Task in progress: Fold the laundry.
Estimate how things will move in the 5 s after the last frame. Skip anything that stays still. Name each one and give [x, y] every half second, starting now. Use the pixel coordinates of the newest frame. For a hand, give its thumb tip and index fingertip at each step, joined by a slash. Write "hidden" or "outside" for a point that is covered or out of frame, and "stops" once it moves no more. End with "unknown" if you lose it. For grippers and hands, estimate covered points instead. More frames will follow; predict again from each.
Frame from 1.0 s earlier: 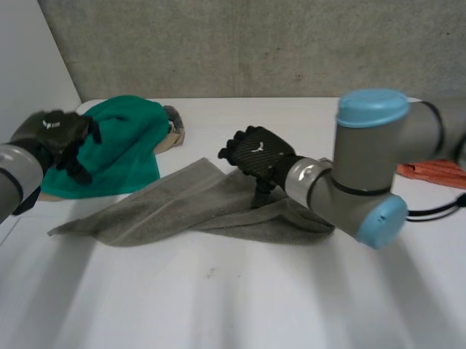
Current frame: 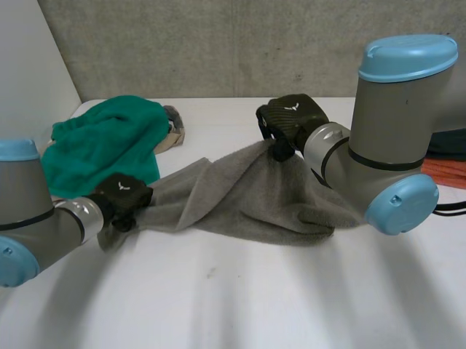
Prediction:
grey towel: [239, 198] [230, 205] [228, 201] [237, 179] [246, 177] [245, 179] [249, 178] [249, 179] [249, 177] [265, 190] [278, 193]
left black-gloved robot hand: [128, 227]/[144, 207] [117, 154]/[131, 137] [115, 123]/[127, 109] [127, 156]/[137, 142] [150, 207]/[157, 189] [119, 217]/[141, 169] [141, 239]/[162, 205] [149, 233]/[169, 202] [154, 217]/[172, 195] [140, 198]/[155, 179] [139, 169]/[149, 153]
right black-gloved robot hand: [278, 156]/[267, 138] [278, 187]/[246, 148] [293, 201]/[256, 155] [333, 189]/[311, 159] [361, 208]/[350, 192] [374, 214]/[341, 177] [368, 193]/[355, 177] [372, 198]/[360, 183] [374, 204]/[362, 188] [391, 203]/[376, 188] [402, 183]/[387, 168]

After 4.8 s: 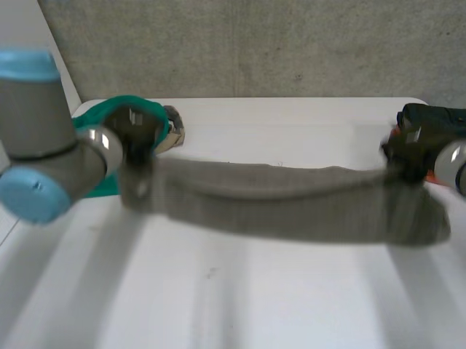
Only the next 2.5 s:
grey towel: [281, 199] [274, 184] [266, 168] [263, 164] [266, 178] [268, 192]
left black-gloved robot hand: [141, 167]/[151, 151] [137, 171]/[146, 156] [132, 176]/[140, 161] [131, 177]/[139, 163] [136, 174]/[143, 159] [140, 171]/[148, 156]
right black-gloved robot hand: [404, 180]/[389, 164] [399, 189]/[385, 173] [393, 198]/[380, 182] [390, 197]/[377, 179] [388, 181]/[374, 159] [387, 166]/[371, 140]

